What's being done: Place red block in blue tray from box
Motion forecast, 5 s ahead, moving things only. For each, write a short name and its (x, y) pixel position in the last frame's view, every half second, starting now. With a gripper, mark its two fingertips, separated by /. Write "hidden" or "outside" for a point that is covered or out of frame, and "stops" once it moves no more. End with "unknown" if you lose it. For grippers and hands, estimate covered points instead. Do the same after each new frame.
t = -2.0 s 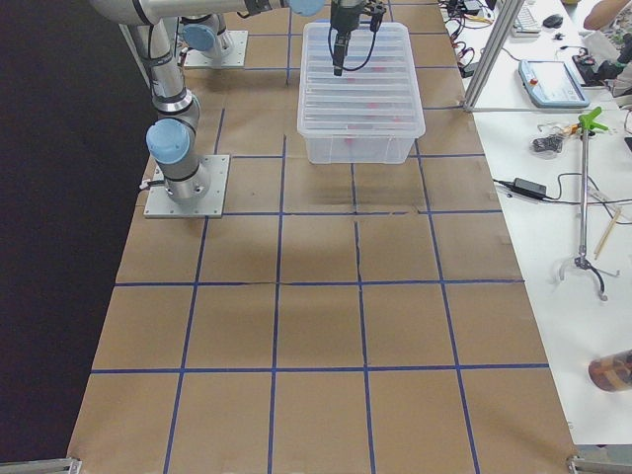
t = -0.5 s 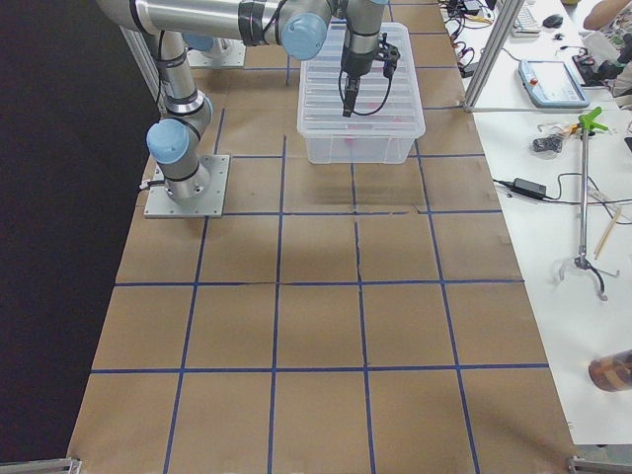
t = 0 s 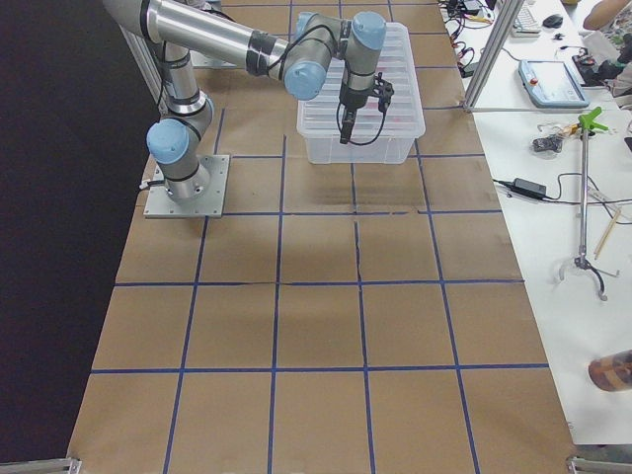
clear plastic box lid: (358, 77) (359, 78) (360, 80) (361, 88) (360, 99) (358, 109) (357, 117) stops
robot's left gripper: outside outside outside outside outside outside outside outside outside (354, 11)/(333, 15) (360, 46)/(339, 48)
robot's right gripper: (347, 120)/(343, 142) (346, 132)/(342, 153) (350, 135)/(349, 156) (351, 147)/(352, 169) (349, 163)/(351, 186) (347, 179)/(350, 203) (348, 183)/(351, 207) (350, 174)/(352, 198) (342, 133)/(338, 157) (340, 76)/(332, 97) (334, 51)/(326, 71)

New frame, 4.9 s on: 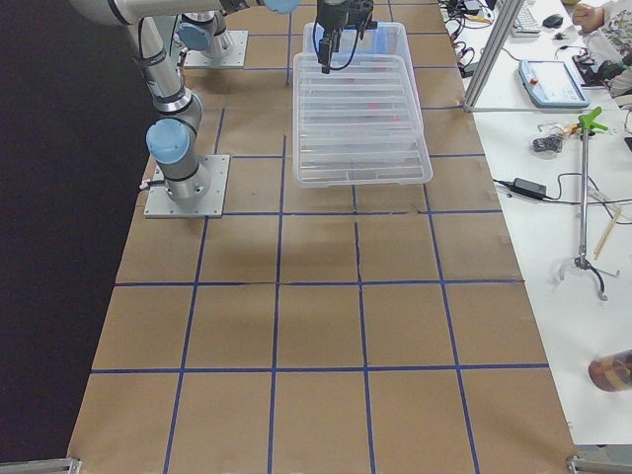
robot's left gripper: (359, 38)/(339, 40) (362, 61)/(341, 62) (363, 72)/(343, 73) (359, 76)/(346, 77) (357, 66)/(349, 66) (357, 32)/(348, 32) (358, 2)/(349, 3) (354, 12)/(347, 12) (350, 34)/(343, 33) (351, 38)/(341, 38) (355, 27)/(336, 27)
robot's right gripper: (335, 54)/(326, 74) (342, 48)/(334, 68) (352, 49)/(345, 68) (350, 50)/(344, 70) (346, 54)/(339, 74) (345, 58)/(339, 77) (349, 68)/(343, 87) (352, 106)/(351, 130) (338, 163)/(338, 191) (326, 202)/(324, 228) (323, 202)/(319, 228)

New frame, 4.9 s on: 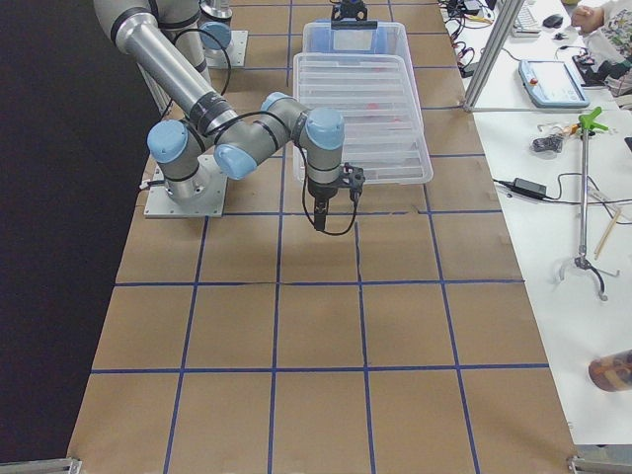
clear plastic box lid: (357, 117) (357, 117) (358, 114) (359, 111) (359, 109) (361, 103) (361, 98) (361, 93) (361, 88) (361, 83) (361, 78)
robot's left gripper: (355, 32)/(337, 31) (349, 9)/(329, 9) outside outside outside outside outside stops
robot's right gripper: (323, 203)/(320, 229) (324, 198)/(320, 224) (324, 194)/(318, 220) (323, 190)/(316, 216) (325, 185)/(318, 210) (327, 178)/(320, 204) (331, 171)/(326, 196) (333, 163)/(330, 188) (335, 152)/(332, 176) (335, 144)/(332, 167) (343, 138)/(341, 161)

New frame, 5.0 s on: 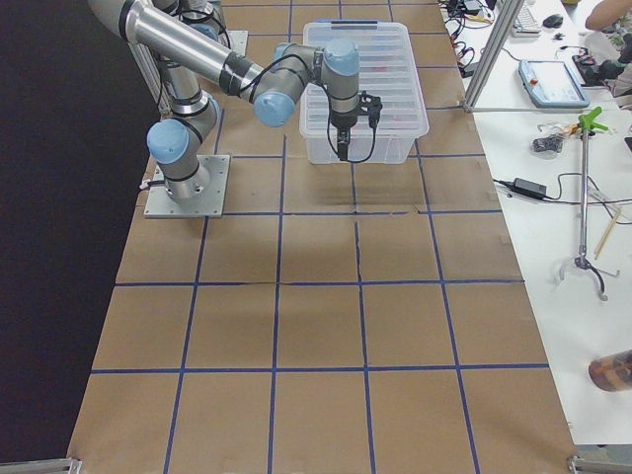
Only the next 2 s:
robot's right gripper: (345, 136)/(343, 160) (355, 102)/(350, 126) (351, 66)/(345, 87) (346, 55)/(340, 74) (345, 51)/(339, 69)

